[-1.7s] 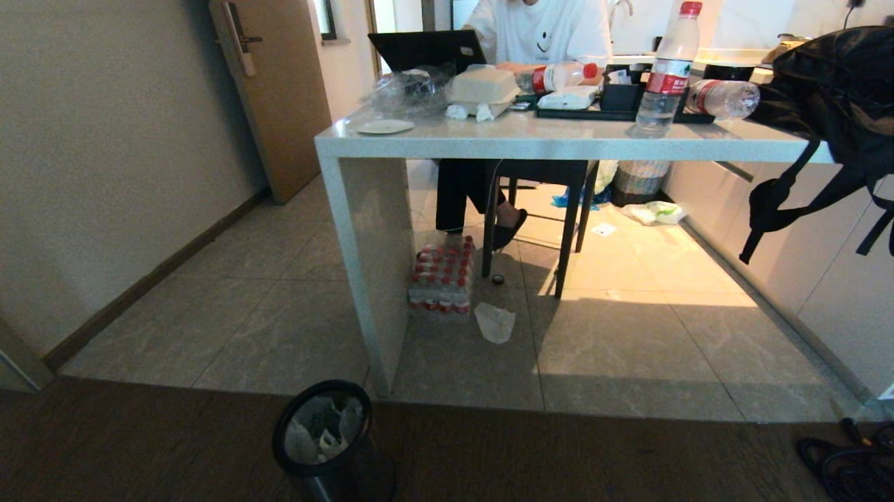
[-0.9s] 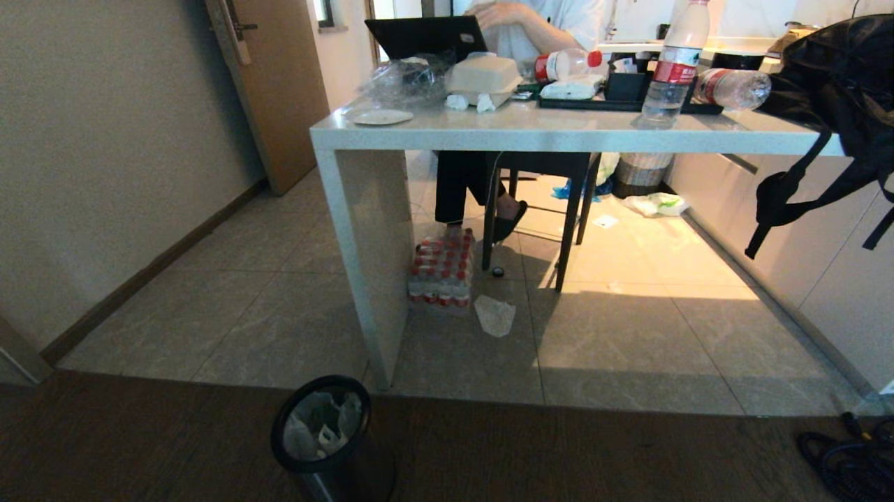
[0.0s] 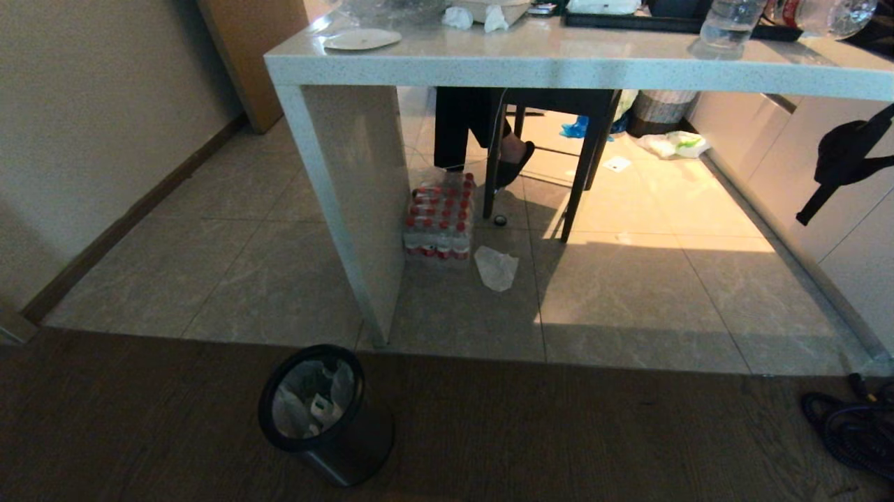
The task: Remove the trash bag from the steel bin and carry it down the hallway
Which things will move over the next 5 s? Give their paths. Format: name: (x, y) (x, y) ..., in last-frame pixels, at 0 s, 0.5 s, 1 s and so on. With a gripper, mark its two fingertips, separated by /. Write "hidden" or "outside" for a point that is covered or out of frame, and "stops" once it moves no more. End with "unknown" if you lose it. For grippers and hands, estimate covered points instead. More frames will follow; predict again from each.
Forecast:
steel bin shell with black rim: (327, 416) (321, 398) (315, 380) (308, 367) stops
white plastic trash bag: (313, 400) (305, 388) (298, 376) (290, 367) stops
robot's left gripper: outside outside outside outside outside (121, 349)/(125, 348) (208, 334)/(211, 333) (202, 349)/(242, 335) (203, 367)/(259, 347) (207, 376)/(266, 355) (228, 372)/(249, 364)

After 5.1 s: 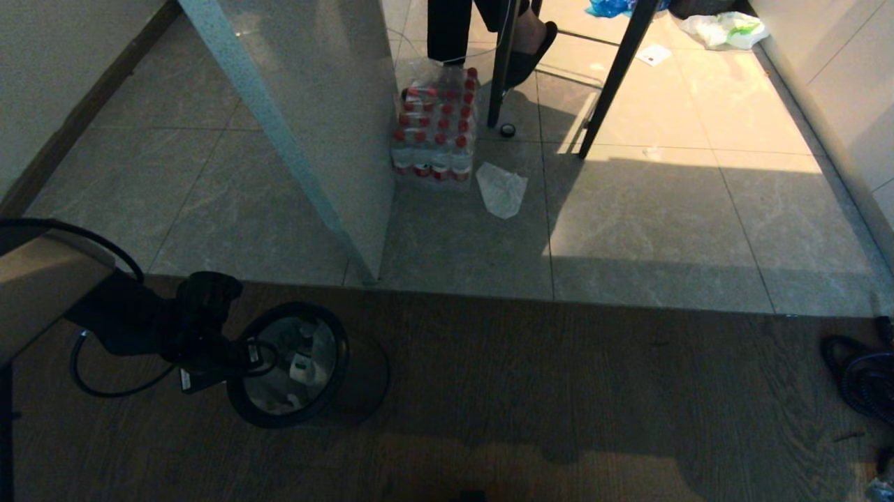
steel bin shell with black rim: (307, 365) (298, 348) (283, 326) (259, 295) (213, 244) (189, 208) (246, 208) (324, 228) (390, 251) (433, 262) (455, 283)
white plastic trash bag: (289, 365) (292, 347) (288, 332) hidden (296, 336) stops
robot's left gripper: (231, 371)/(246, 366) (225, 350)/(241, 344) (206, 327)/(222, 319) (164, 292)/(182, 282) (77, 238)/(98, 224) (17, 209)/(39, 192) (91, 199)/(111, 184) (214, 202)/(233, 193) (320, 215)/(337, 210) (364, 240)/(379, 237) (406, 260)/(419, 258)

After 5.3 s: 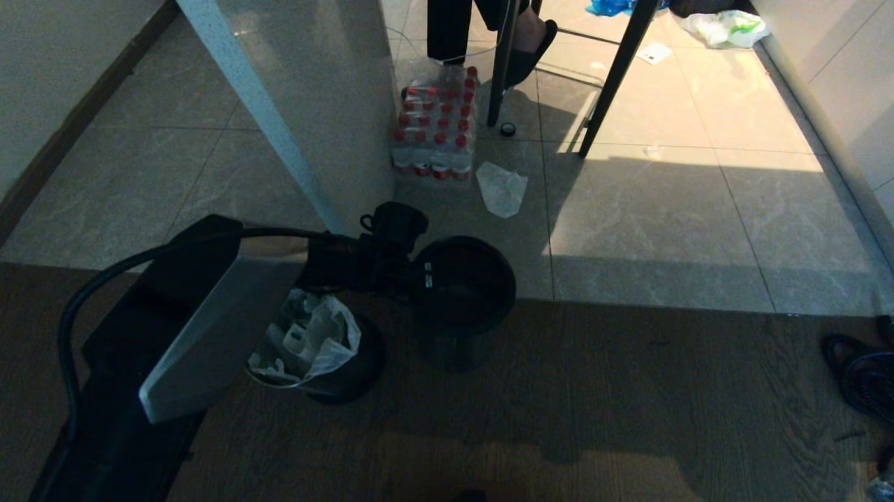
robot's left gripper: (417, 274)/(429, 273) (405, 290)/(426, 288) (382, 266)/(425, 258) (292, 279)/(352, 255) (212, 318)/(270, 284) (190, 334)/(192, 332) (183, 336)/(185, 335) (194, 336)/(213, 324) (214, 330)/(235, 318) (223, 329)/(246, 317) (245, 313)/(261, 299)

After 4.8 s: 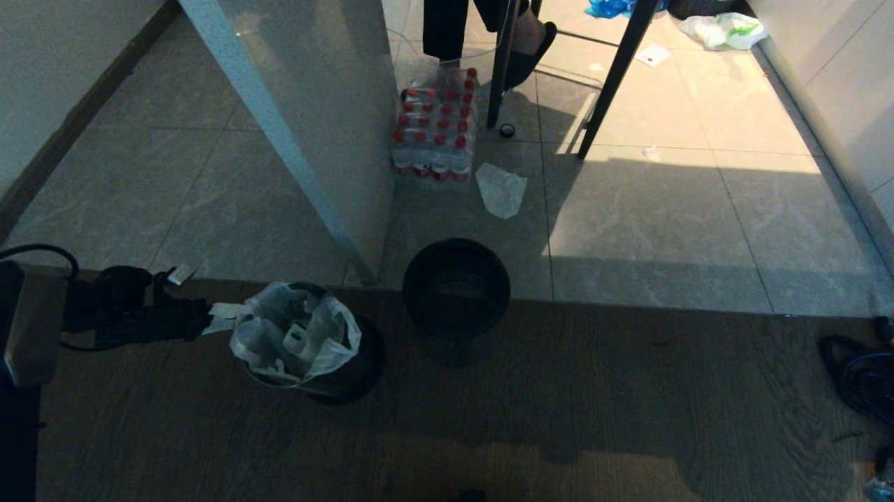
robot's left gripper: (240, 316)/(259, 304) (256, 309)/(268, 293) (254, 302)/(264, 283) (251, 293)/(262, 274) (264, 298)/(282, 285) (284, 292)/(308, 286) (308, 303)/(339, 303) (313, 304)/(348, 308) (314, 304)/(350, 309) (321, 299)/(361, 316) (325, 297)/(364, 324)

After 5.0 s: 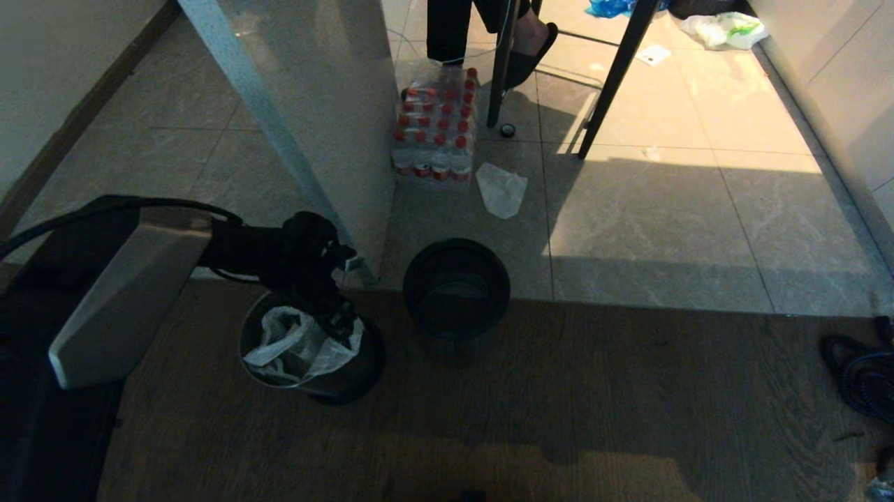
robot's left gripper: (325, 297)/(364, 324) (345, 272)/(387, 302) (346, 267)/(389, 306) (345, 283)/(386, 327) (353, 305)/(388, 348) (341, 314)/(371, 355) (338, 302)/(370, 337) (322, 289)/(358, 320) (314, 276)/(353, 306) (307, 270)/(350, 299) (294, 269)/(339, 298)

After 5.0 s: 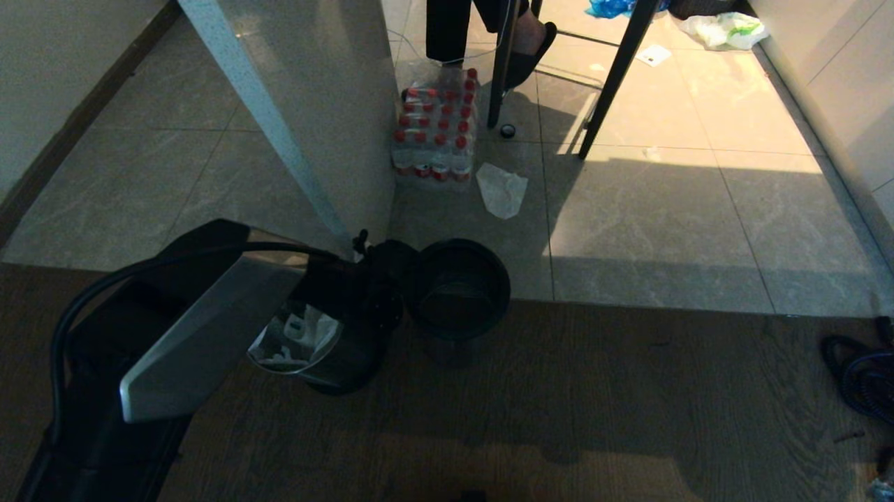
robot's left gripper: (294, 269)/(339, 298) (265, 270)/(315, 296) (249, 290)/(305, 307) (233, 289)/(292, 300) (208, 292)/(270, 302) (193, 302)/(255, 313) (184, 297)/(247, 306) (177, 283)/(241, 288) (173, 283)/(237, 288) (173, 283)/(238, 287) (192, 283)/(224, 285)

